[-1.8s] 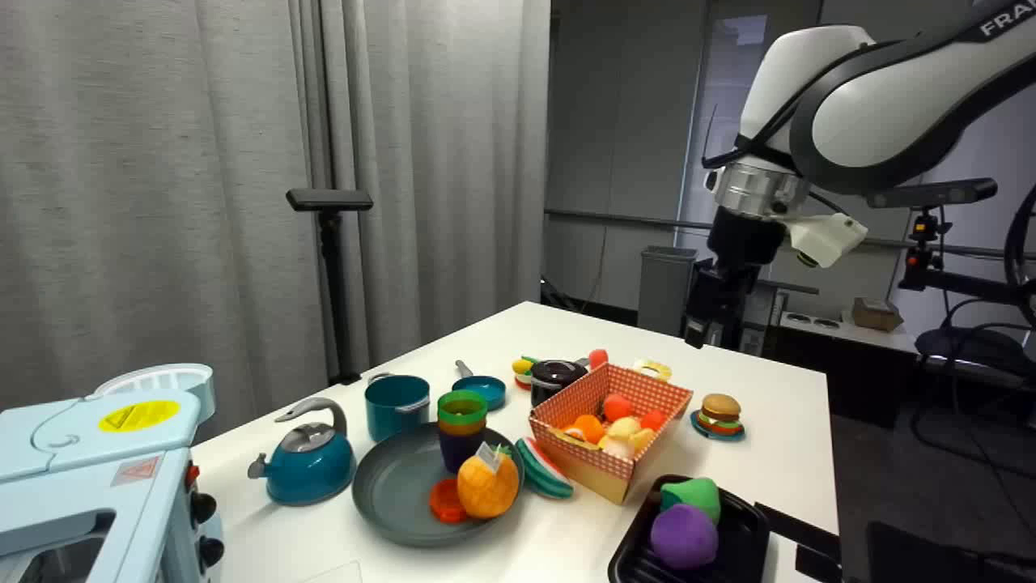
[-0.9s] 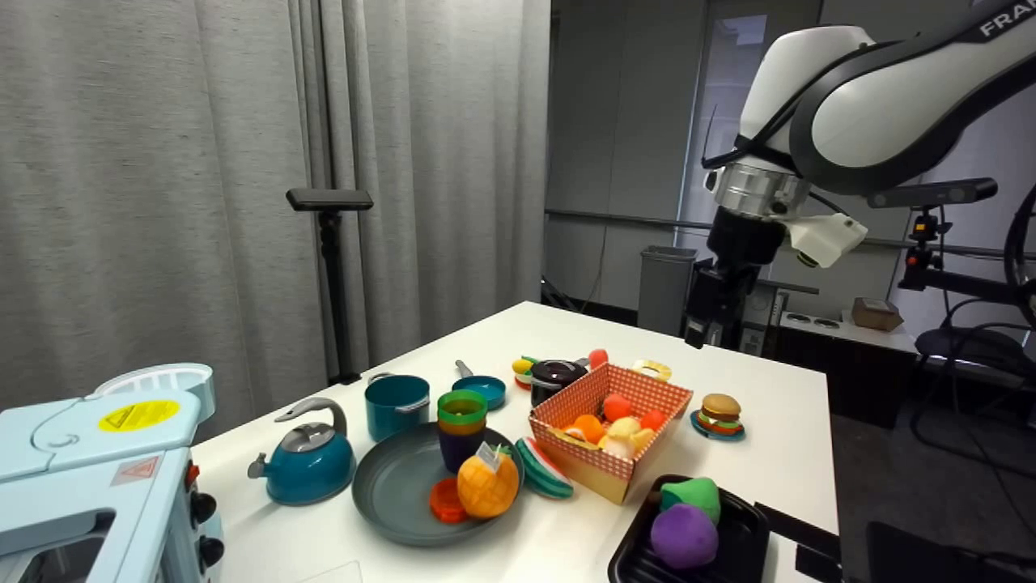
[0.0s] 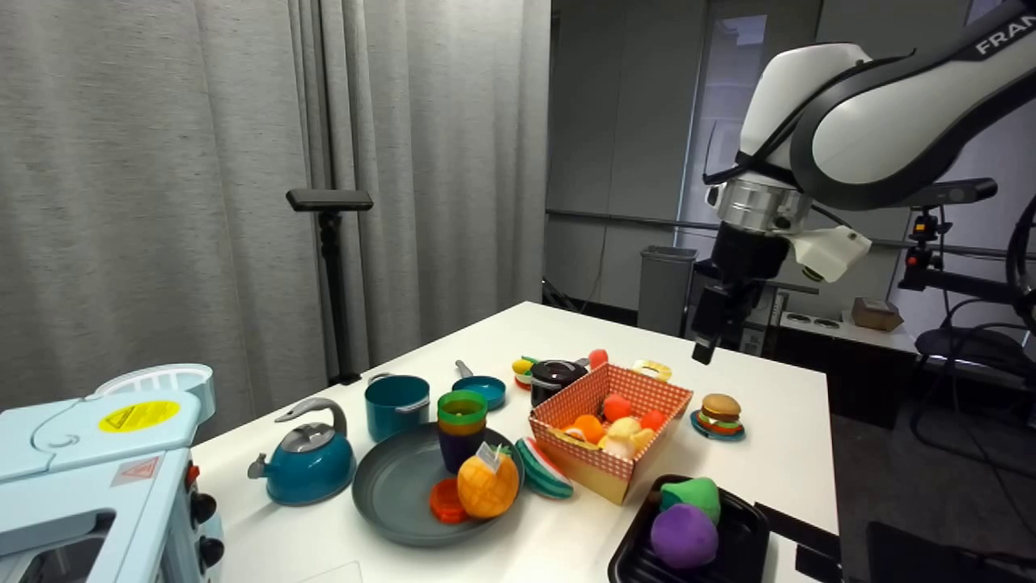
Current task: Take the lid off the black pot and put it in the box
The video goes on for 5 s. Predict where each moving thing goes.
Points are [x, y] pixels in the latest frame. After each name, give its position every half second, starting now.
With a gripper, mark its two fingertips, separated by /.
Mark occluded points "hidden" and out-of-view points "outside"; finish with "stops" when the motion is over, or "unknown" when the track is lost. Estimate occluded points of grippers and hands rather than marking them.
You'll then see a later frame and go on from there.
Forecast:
gripper: [728, 337]/[702, 358] [720, 350]/[692, 371] [672, 343]/[639, 359] [663, 359]/[629, 379] [613, 429]/[554, 459] [580, 447]/[507, 472] [571, 443]/[505, 478] [570, 438]/[505, 473] [570, 439]/[505, 474] [594, 419]/[543, 457] [635, 362]/[583, 376]

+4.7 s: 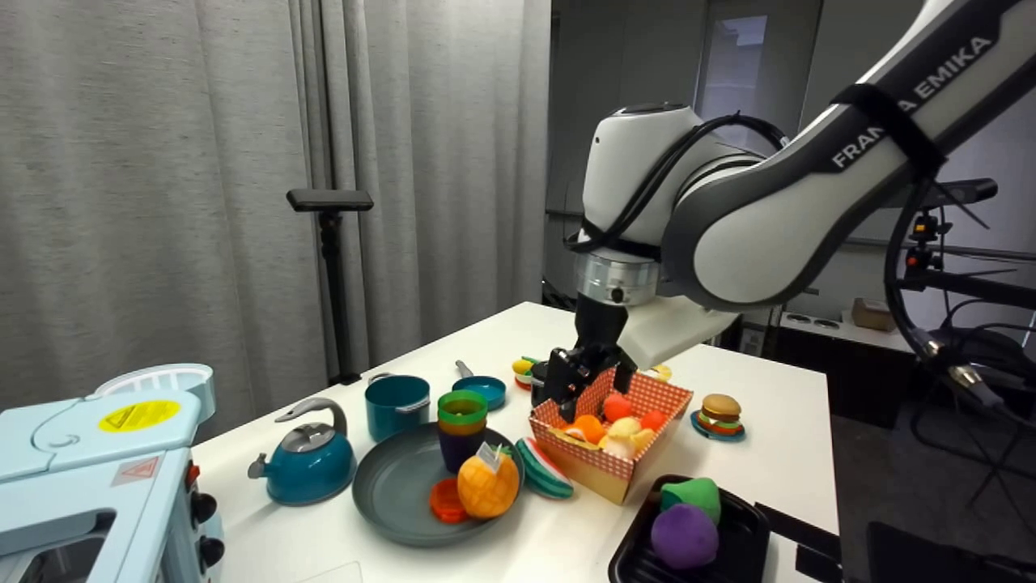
gripper: [617, 390]/[567, 417] [638, 355]/[584, 364] [637, 357]/[583, 365] [635, 356]/[582, 367] [608, 314]/[561, 320] [593, 321]/[554, 334] [582, 342]/[547, 359] [569, 366]/[538, 383] [569, 346]/[545, 362] [580, 354]/[556, 368] [566, 364]/[540, 376]

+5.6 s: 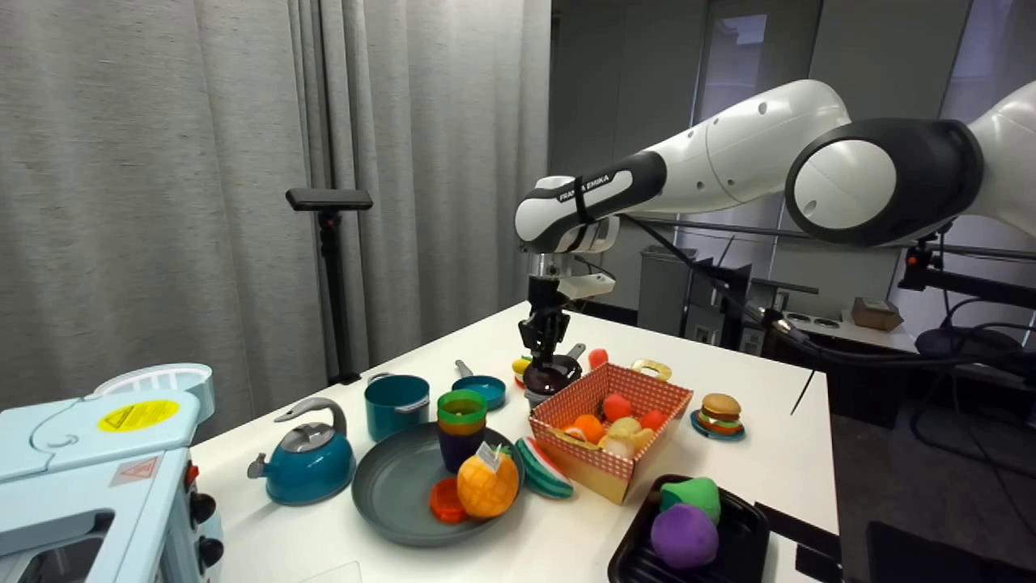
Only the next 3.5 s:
glass pot lid: [552, 371] [550, 360] [549, 345] [535, 332] [539, 351] [559, 380] [581, 410] [596, 431]
gripper: [549, 365]/[540, 369] [542, 361]/[542, 361] [543, 345]/[542, 346] [530, 325]/[529, 325] [525, 347]/[524, 347] [558, 362]/[557, 362] [583, 368]/[576, 369] [597, 359]/[576, 368]

